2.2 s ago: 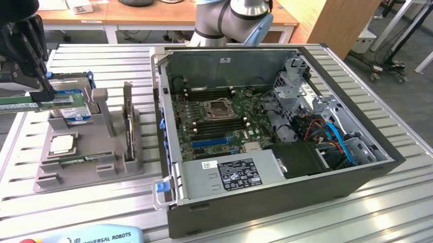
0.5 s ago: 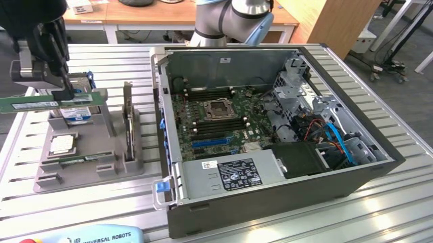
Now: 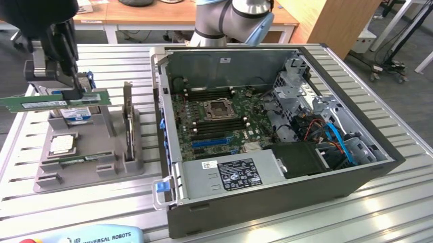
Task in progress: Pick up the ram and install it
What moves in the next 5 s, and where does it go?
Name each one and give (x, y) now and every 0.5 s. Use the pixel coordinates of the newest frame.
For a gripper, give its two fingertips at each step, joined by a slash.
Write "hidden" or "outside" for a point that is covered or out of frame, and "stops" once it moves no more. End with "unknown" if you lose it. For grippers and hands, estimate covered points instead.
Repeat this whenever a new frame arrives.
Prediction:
green RAM stick: (58, 101) (68, 101) (78, 100) (88, 99) (101, 98) (113, 98) (126, 97) (144, 96) (165, 94) (177, 93) (189, 92)
gripper: (76, 95)/(76, 96) (85, 95)/(85, 96) (93, 94)/(93, 95) (103, 94)/(103, 94) (116, 93)/(116, 94) (130, 92)/(130, 93) (143, 91)/(144, 92) (157, 90)/(157, 91) (178, 89)/(178, 90) (191, 88)/(191, 89) (202, 87)/(202, 88)

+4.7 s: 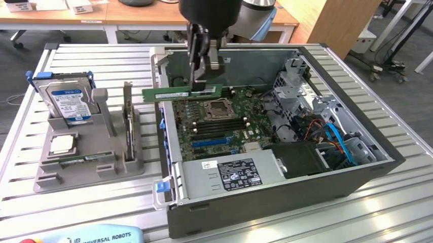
green RAM stick: (182, 93) (193, 92) (203, 92) (213, 91) (220, 91) (226, 90) (233, 90) (234, 90) (234, 88) stops
gripper: (195, 88)/(195, 89) (206, 87)/(206, 88) (216, 87)/(216, 87) (225, 86)/(226, 87) (234, 85)/(234, 86) (241, 85)/(242, 86) (247, 85)/(247, 85) (247, 84)/(248, 85) (247, 84)/(247, 84) stops

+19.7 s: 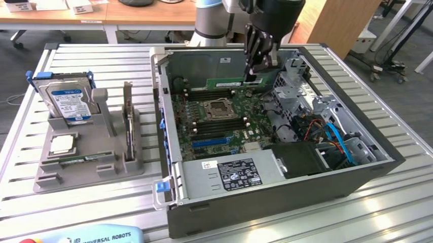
gripper: (248, 79)/(248, 80) (248, 80)/(248, 80) (247, 80)/(248, 81) (247, 81)/(247, 81) (247, 81)/(247, 82) (247, 82)/(247, 82) (247, 82)/(247, 82) (246, 83)/(247, 84) (246, 85)/(246, 86) (245, 87)/(246, 88) (245, 89)/(245, 89)

